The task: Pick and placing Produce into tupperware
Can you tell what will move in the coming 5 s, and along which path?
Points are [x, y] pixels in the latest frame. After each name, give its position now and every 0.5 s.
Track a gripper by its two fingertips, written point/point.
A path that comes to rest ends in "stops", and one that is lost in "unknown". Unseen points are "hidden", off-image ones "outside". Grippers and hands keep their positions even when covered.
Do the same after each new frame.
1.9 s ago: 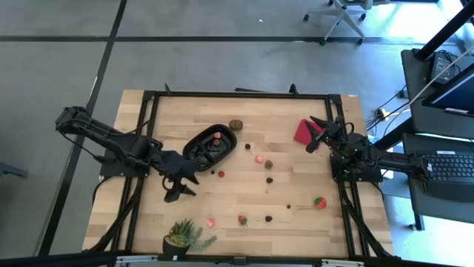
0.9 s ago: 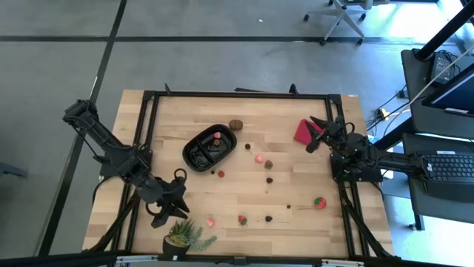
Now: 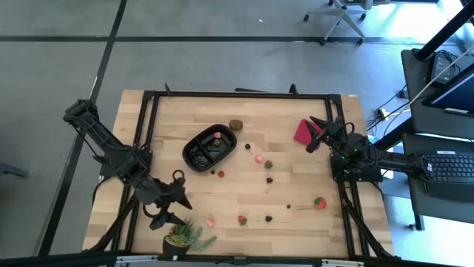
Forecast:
robot's left gripper: [192, 209]/[185, 224] [198, 202]/[193, 217] [205, 203]/[203, 217] [210, 203]/[209, 218] [211, 212]/[211, 227] [209, 214]/[210, 228] [209, 213]/[210, 227] [209, 213]/[211, 226] [210, 214]/[211, 220] [213, 204]/[214, 208] [226, 159]/[228, 163]

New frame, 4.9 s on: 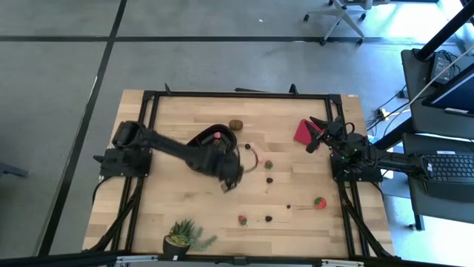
robot's left gripper: [225, 166]/[227, 170] [221, 140]/[224, 144] [219, 139]/[222, 145] [217, 138]/[220, 144] [217, 140]/[221, 151] [225, 162]/[222, 175] [226, 177]/[221, 189] [226, 172]/[221, 184] [226, 168]/[221, 179] [223, 171]/[218, 182] [221, 170]/[218, 182]

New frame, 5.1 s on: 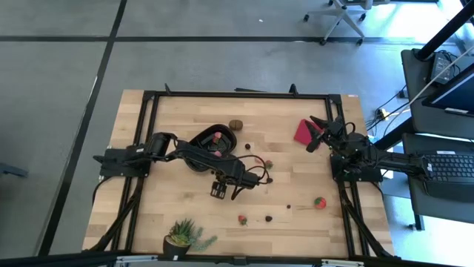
robot's left gripper: [221, 170]/[218, 182] [221, 170]/[218, 182] [221, 174]/[219, 180] [218, 173]/[216, 178] [215, 173]/[212, 180] [214, 174]/[213, 179] [211, 178]/[210, 181] [211, 180]/[211, 180] [207, 184]/[207, 185] [208, 177]/[206, 185] [209, 178]/[208, 186]

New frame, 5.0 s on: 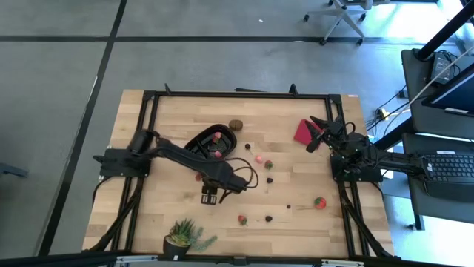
robot's left gripper: [209, 178]/[208, 186] [201, 178]/[200, 186] [203, 176]/[202, 183] [203, 177]/[202, 183] [202, 177]/[201, 183] [202, 178]/[201, 181] [201, 179]/[201, 179] [201, 191]/[201, 191] [221, 163]/[221, 163] [221, 144]/[221, 144] [220, 139]/[220, 139]

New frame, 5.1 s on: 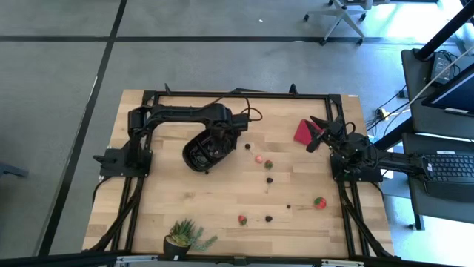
robot's left gripper: [219, 139]/[219, 140] [213, 144]/[212, 151] [218, 166]/[217, 175] [220, 173]/[221, 181] [212, 179]/[212, 188] [208, 174]/[209, 181] [205, 168]/[207, 175] [205, 170]/[207, 177] [205, 174]/[207, 182] [206, 170]/[210, 177] [206, 170]/[210, 176]

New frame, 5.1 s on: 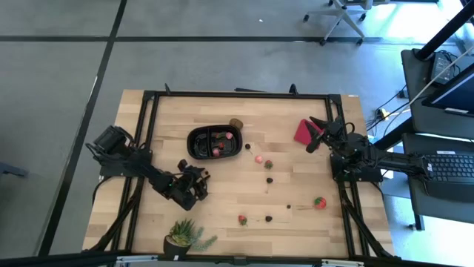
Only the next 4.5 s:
robot's left gripper: [206, 169]/[210, 175] [206, 169]/[210, 175] [207, 170]/[210, 174] [206, 172]/[207, 174] [208, 177]/[209, 178] [203, 151]/[204, 152] [199, 143]/[202, 146] [201, 143]/[205, 147] [213, 175]/[213, 181] [213, 173]/[214, 178]
robot's right gripper: [306, 121]/[310, 117] [306, 121]/[311, 117] [306, 121]/[310, 117] [306, 121]/[310, 117] [306, 121]/[310, 117] [306, 121]/[310, 117] [306, 121]/[311, 117] [309, 118]/[312, 114] [303, 122]/[307, 117] [283, 116]/[287, 110]

